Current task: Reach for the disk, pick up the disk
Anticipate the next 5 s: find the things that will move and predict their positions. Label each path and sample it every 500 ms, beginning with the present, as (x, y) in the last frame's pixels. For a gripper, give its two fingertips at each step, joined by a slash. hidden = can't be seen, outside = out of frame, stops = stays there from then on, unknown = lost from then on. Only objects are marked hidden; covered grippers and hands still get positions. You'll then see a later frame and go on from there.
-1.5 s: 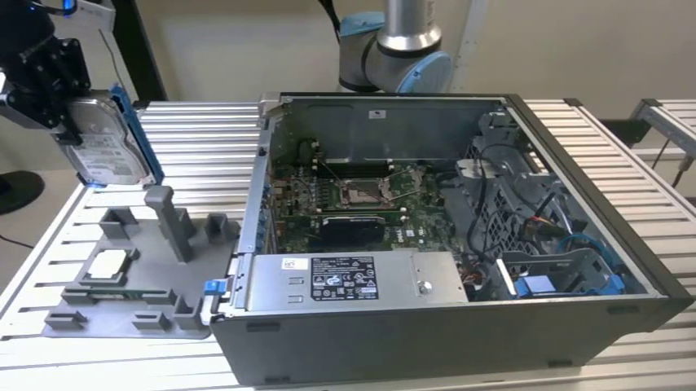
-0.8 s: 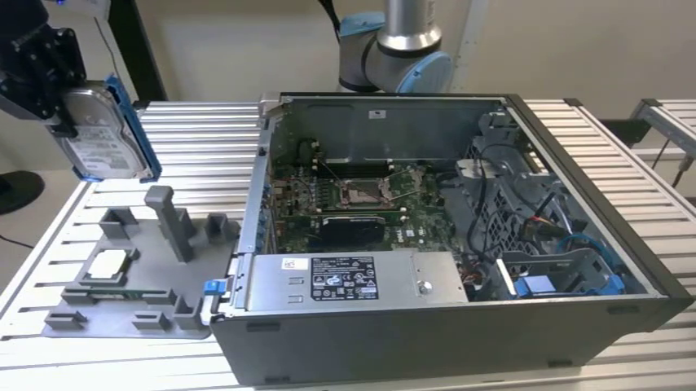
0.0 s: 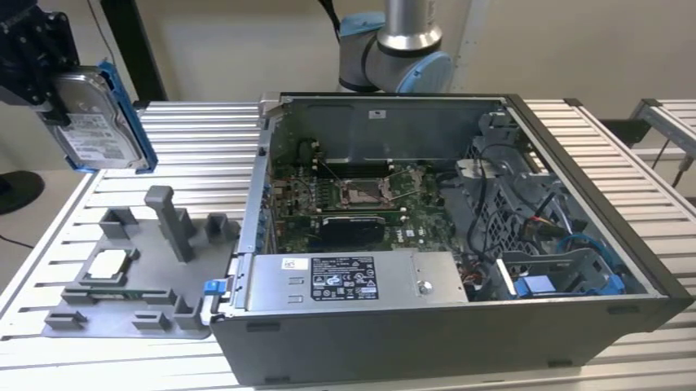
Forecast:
hard disk in blue caddy: (96, 121) (93, 114) (90, 107) (87, 100) (83, 93) (79, 85) (75, 78) (71, 71) (67, 64) (63, 57) (59, 50)
gripper: (69, 116)/(69, 116) (67, 111)/(67, 111) (64, 106)/(64, 106) (58, 96)/(58, 96) (53, 88)/(53, 88) (49, 81)/(49, 81) (44, 72)/(44, 72) (40, 65)/(40, 65) (36, 59)/(36, 59) (32, 52)/(32, 52) (28, 44)/(28, 44)

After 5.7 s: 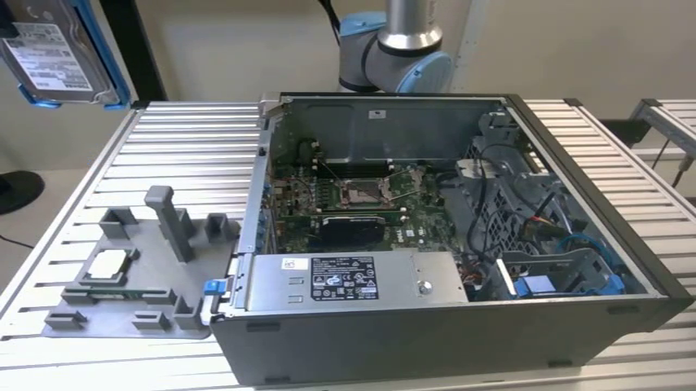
hard disk in blue caddy: (53, 39) (47, 27) (43, 20) (39, 15) (54, 17) (78, 20) (100, 20) (122, 21) (144, 21) (167, 21) (189, 21)
gripper: (20, 30)/(20, 30) (12, 18)/(12, 18) (5, 5)/(5, 5) (5, 4)/(5, 4) (22, 6)/(22, 6) (49, 8)/(49, 8) (74, 8)/(74, 8) (98, 8)/(98, 8) (123, 8)/(123, 8) (147, 8)/(147, 8) (171, 8)/(171, 8)

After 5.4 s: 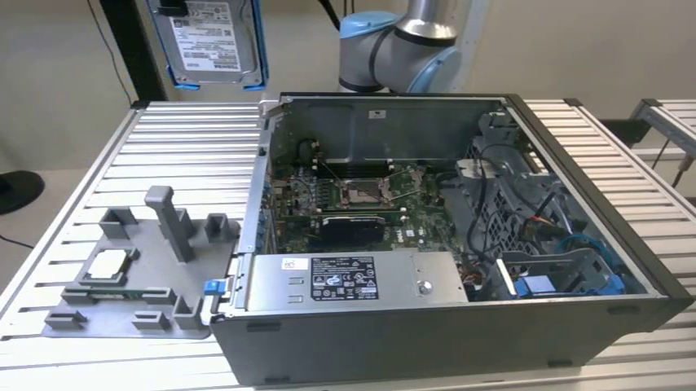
hard disk in blue caddy: (207, 21) (228, 21) (247, 21) (269, 21) (294, 21) (315, 21) (337, 21) (358, 21) (378, 21) (399, 21) (419, 21)
gripper: (189, 8)/(189, 8) (213, 9)/(213, 9) (236, 9)/(236, 9) (259, 9)/(259, 9) (281, 9)/(281, 9) (304, 9)/(304, 9) (325, 9)/(325, 9) (347, 9)/(347, 9) (368, 10)/(368, 10) (390, 10)/(390, 10) (410, 10)/(410, 10)

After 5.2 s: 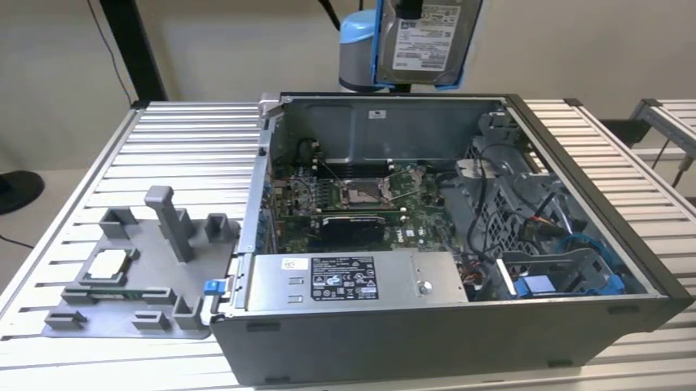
hard disk in blue caddy: (427, 21) (447, 21) (466, 21) (485, 21) (491, 21) (498, 22) (502, 24) (503, 27) (504, 30) stops
gripper: (418, 10)/(418, 10) (439, 10)/(439, 10) (459, 11)/(459, 11) (478, 11)/(478, 11) (490, 11)/(490, 11) (493, 11)/(493, 11) (491, 18)/(491, 18) (491, 26)/(491, 26) stops

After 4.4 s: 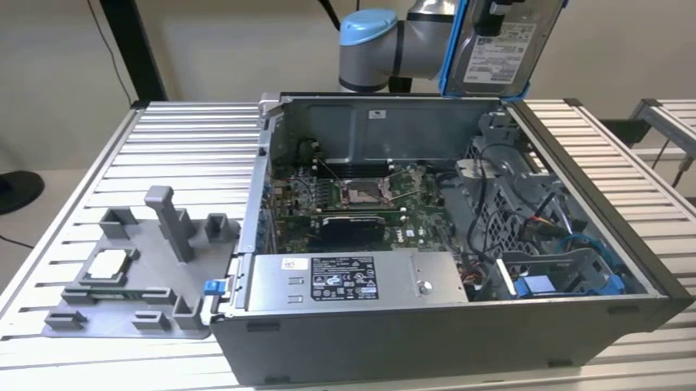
hard disk in blue caddy: (505, 33) (505, 33) (507, 34) (511, 37) (518, 40) (525, 43) (533, 48) (541, 54) (550, 60) (559, 68) (571, 79)
gripper: (492, 26)/(492, 26) (492, 26)/(492, 26) (493, 27)/(493, 27) (497, 30)/(497, 30) (502, 34)/(502, 34) (509, 38)/(509, 38) (516, 43)/(516, 43) (522, 49)/(522, 49) (530, 57)/(530, 57) (539, 67)/(539, 67) (549, 79)/(549, 79)

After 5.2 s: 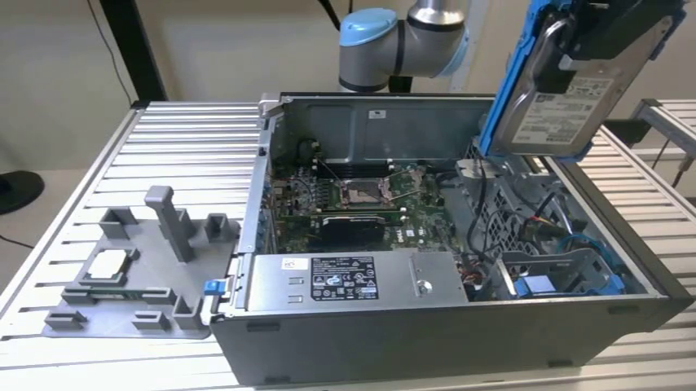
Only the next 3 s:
hard disk in blue caddy: (575, 84) (586, 95) (598, 108) (611, 121) (624, 136) (637, 149) (648, 161)
gripper: (553, 84)/(553, 84) (563, 97)/(563, 97) (573, 109)/(573, 109) (586, 125)/(586, 125) (602, 139)/(602, 139) (618, 155)/(618, 155) (626, 164)/(626, 164)

